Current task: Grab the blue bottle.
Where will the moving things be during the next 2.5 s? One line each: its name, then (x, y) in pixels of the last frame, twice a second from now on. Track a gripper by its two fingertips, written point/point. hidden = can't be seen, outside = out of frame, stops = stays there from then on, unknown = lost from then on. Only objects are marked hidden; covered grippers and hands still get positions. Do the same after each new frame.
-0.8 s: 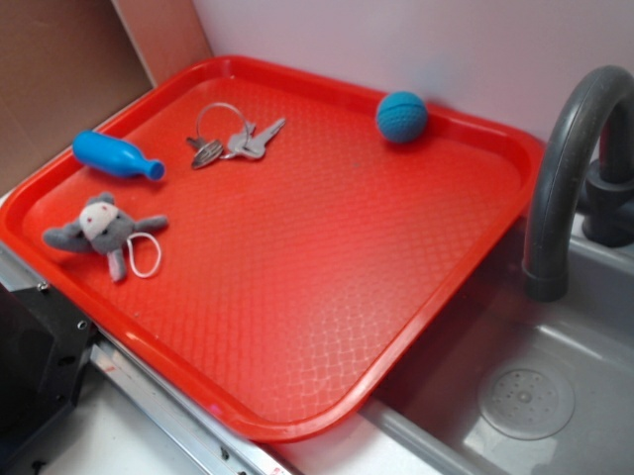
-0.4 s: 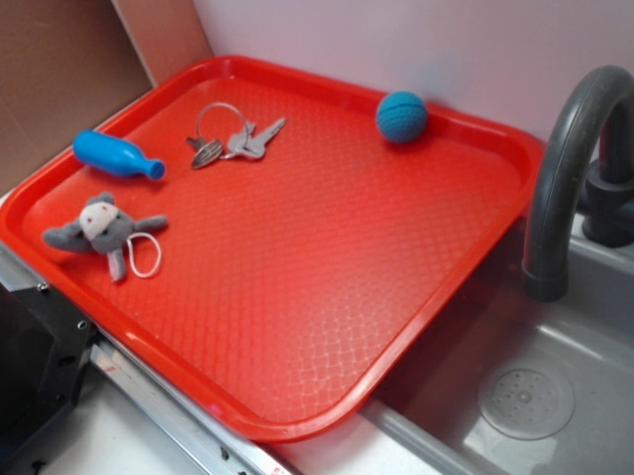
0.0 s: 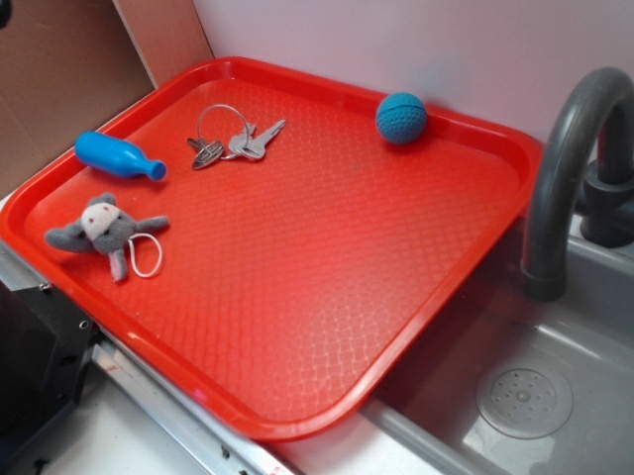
black robot gripper: outside outside (13, 95)/(61, 58) (57, 145)/(105, 106) (89, 177)/(136, 138) (101, 183)/(146, 147)

